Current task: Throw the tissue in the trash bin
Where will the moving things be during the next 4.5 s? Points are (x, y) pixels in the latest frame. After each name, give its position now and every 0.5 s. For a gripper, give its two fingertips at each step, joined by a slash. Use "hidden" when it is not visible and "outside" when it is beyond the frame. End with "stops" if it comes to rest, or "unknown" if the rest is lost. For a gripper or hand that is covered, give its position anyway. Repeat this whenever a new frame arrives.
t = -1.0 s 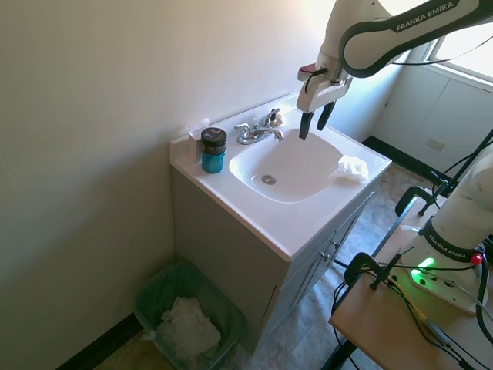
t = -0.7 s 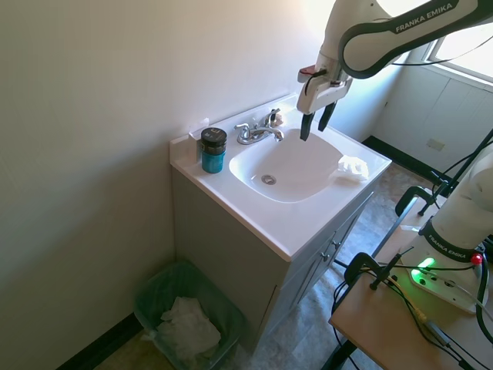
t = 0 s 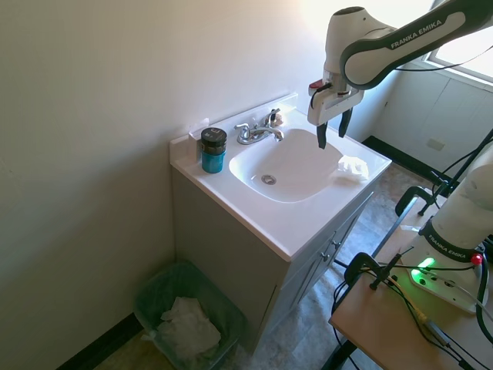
crumpled white tissue: (351, 169) (351, 169) (351, 169) (351, 169) (353, 168) (350, 165) (333, 165) (282, 184) (232, 203) (199, 216)
gripper: (342, 136)/(324, 147) (354, 145)/(336, 157) (363, 154)/(345, 166) (363, 160)/(345, 172) (359, 162)/(348, 170) (356, 162)/(350, 166) (338, 150)/(338, 150) (284, 147)/(284, 147) (223, 185)/(223, 185) (197, 211)/(197, 211)

